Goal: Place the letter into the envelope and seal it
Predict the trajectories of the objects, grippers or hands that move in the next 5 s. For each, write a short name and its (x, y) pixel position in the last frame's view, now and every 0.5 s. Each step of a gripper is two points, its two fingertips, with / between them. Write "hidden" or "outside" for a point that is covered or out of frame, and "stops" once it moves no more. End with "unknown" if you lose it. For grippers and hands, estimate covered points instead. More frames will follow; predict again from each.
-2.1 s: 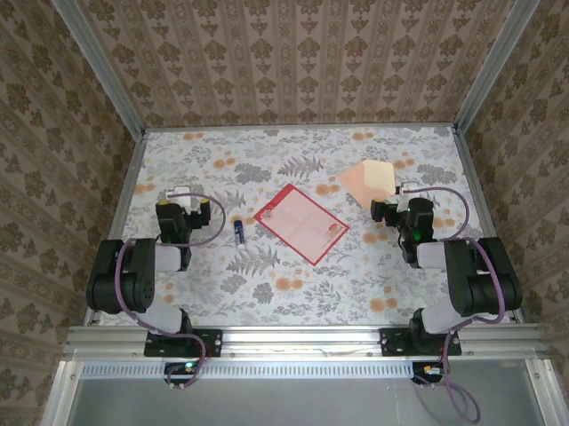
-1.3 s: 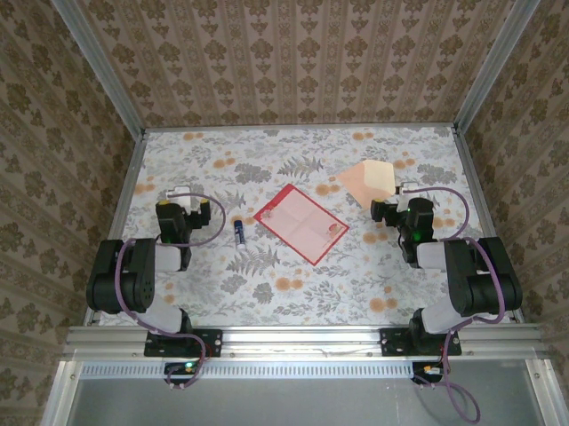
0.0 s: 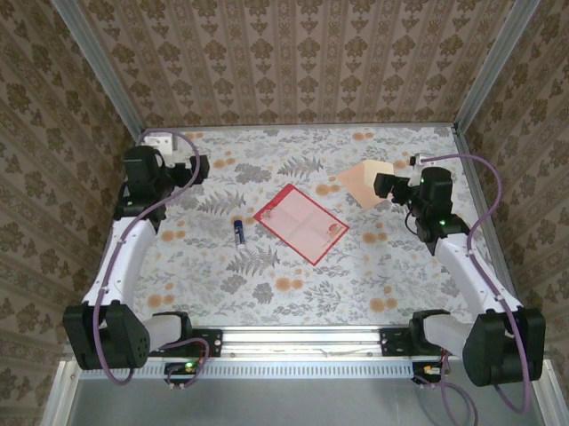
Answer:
robot's left gripper: (169, 160)/(202, 158) (232, 166)/(259, 170) (245, 184)/(271, 183) (247, 207)/(272, 202) (246, 211)/(271, 206) (247, 213)/(272, 208) (248, 216)/(272, 212) (249, 216)/(274, 212) (254, 214)/(277, 210) (254, 214)/(277, 209) (250, 217)/(274, 213)
robot's right gripper: (382, 175)/(414, 179) (368, 182)/(397, 190) (339, 206)/(366, 214) (330, 217)/(356, 226) (325, 215)/(347, 222) stops

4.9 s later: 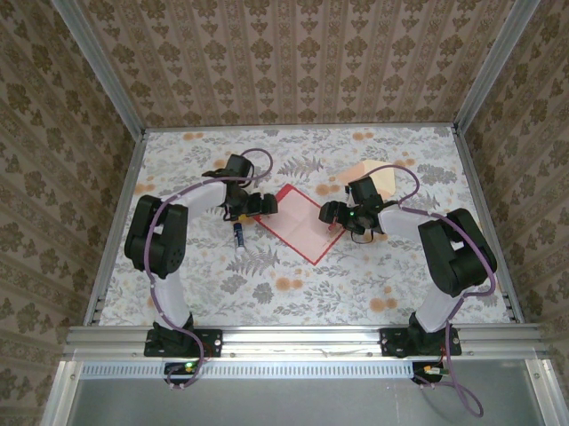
red-bordered pink letter: (301, 224) (301, 224) (301, 223) (301, 223) (302, 221) (302, 221) (303, 220) (302, 219) (306, 222) (311, 227) (313, 229)
robot's left gripper: (249, 217)/(273, 212) (252, 219)/(276, 215) (258, 215)/(281, 209) (259, 214)/(280, 209) (257, 212)/(273, 208) (258, 209)/(269, 207) (259, 209)/(262, 208) (260, 207)/(260, 207) (261, 195)/(262, 195) (276, 192)/(277, 192) (250, 211)/(263, 210)
robot's right gripper: (323, 216)/(343, 223) (323, 216)/(343, 223) (323, 216)/(343, 223) (323, 216)/(343, 223) (323, 216)/(343, 223) (323, 216)/(343, 223) (323, 216)/(343, 223) (325, 217)/(346, 224) (325, 188)/(349, 200) (329, 178)/(350, 197) (329, 190)/(350, 208)

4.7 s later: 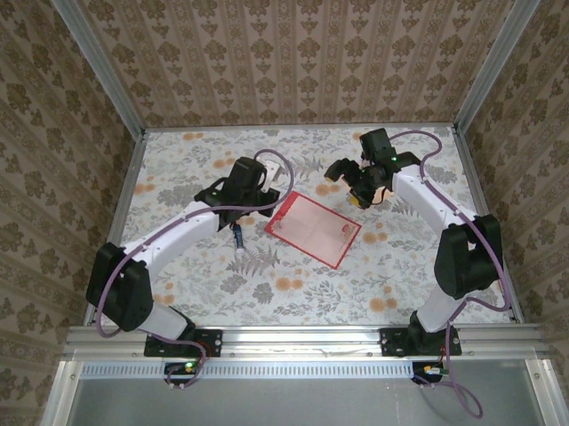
red-bordered pink letter: (313, 229) (313, 229) (313, 229) (313, 229) (313, 229) (313, 229) (313, 228) (313, 227) (314, 225) (307, 214) (304, 206)
robot's left gripper: (272, 195)/(273, 195) (255, 217)/(271, 214) (257, 229)/(274, 223) (257, 230)/(277, 221) (260, 231)/(280, 222) (262, 230)/(281, 221) (268, 226)/(286, 218) (274, 219)/(283, 216) (276, 219)/(276, 219) (273, 206)/(273, 205) (276, 193)/(276, 193)
robot's right gripper: (329, 180)/(349, 199) (332, 208)/(355, 224) (332, 216)/(356, 227) (329, 212)/(352, 221) (330, 219)/(353, 228) (330, 219)/(352, 228) (330, 218)/(352, 227) (331, 218)/(353, 227) (332, 218)/(354, 227) (331, 207)/(354, 217) (326, 170)/(350, 187)

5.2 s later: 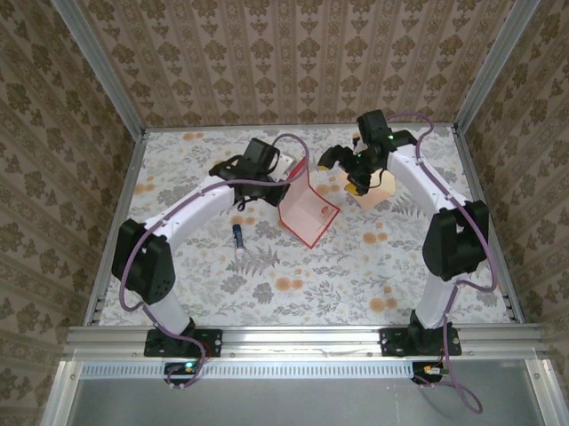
red-bordered pink letter: (305, 204) (313, 213) (314, 214) (316, 216) (317, 216) (319, 217) (323, 220) (314, 206) (304, 191) (296, 182) (294, 176)
robot's left gripper: (282, 191)/(282, 192) (296, 198)/(296, 198) (299, 199)/(299, 200) (300, 200)/(301, 200) (303, 199)/(303, 200) (299, 194)/(306, 205) (240, 166)/(269, 181) (241, 182)/(264, 183) (259, 181)/(276, 179) (271, 176)/(283, 174) (277, 176)/(287, 174)
robot's right gripper: (322, 169)/(345, 187) (323, 166)/(344, 184) (326, 181)/(341, 194) (326, 181)/(336, 193) (329, 185)/(331, 187) (329, 185)/(330, 185) (330, 192)/(331, 192) (324, 175)/(324, 175) (314, 169)/(314, 169) (306, 164)/(306, 165) (301, 156)/(301, 156)

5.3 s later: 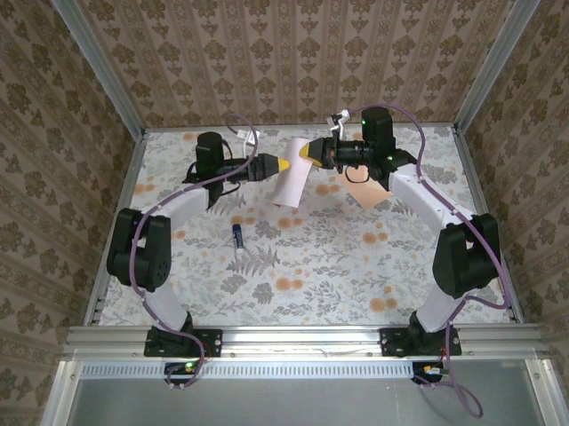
robot's right gripper: (300, 154)/(300, 154) (300, 153)/(300, 153) (298, 143)/(298, 143) (296, 142)/(297, 142) (296, 143)/(296, 143) (305, 147)/(305, 147) (308, 153)/(308, 153) (310, 152)/(310, 152) (312, 151)/(312, 151) (313, 151)/(314, 153) (315, 146)/(323, 155)

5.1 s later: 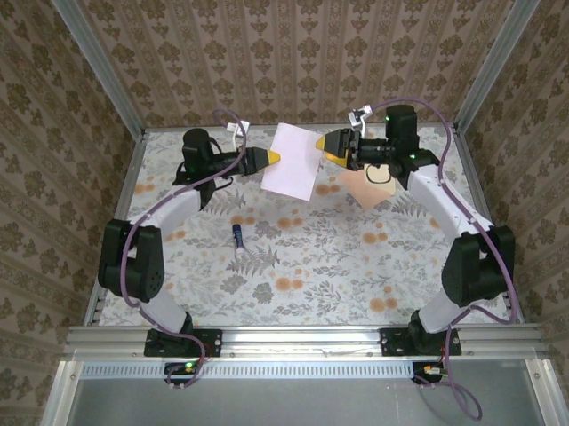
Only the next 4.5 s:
red-bordered pink letter: (293, 162) (286, 148) (285, 142) (287, 139) (288, 138) (287, 138) (288, 138) (297, 143) (303, 154) (305, 164)
robot's left gripper: (279, 158)/(279, 157) (270, 145)/(270, 145) (277, 142)/(277, 142) (276, 139)/(276, 138) (278, 142)/(278, 142) (277, 140)/(277, 140) (276, 142)/(276, 142) (249, 149)/(259, 136) (227, 138)/(250, 137) (272, 164)/(288, 170)
robot's right gripper: (317, 146)/(326, 155) (324, 167)/(333, 180) (305, 170)/(312, 184) (303, 163)/(307, 179) (300, 150)/(301, 165) (299, 149)/(298, 156) (298, 150)/(298, 151) (304, 150)/(304, 150) (319, 154)/(319, 154) (315, 164)/(315, 164)

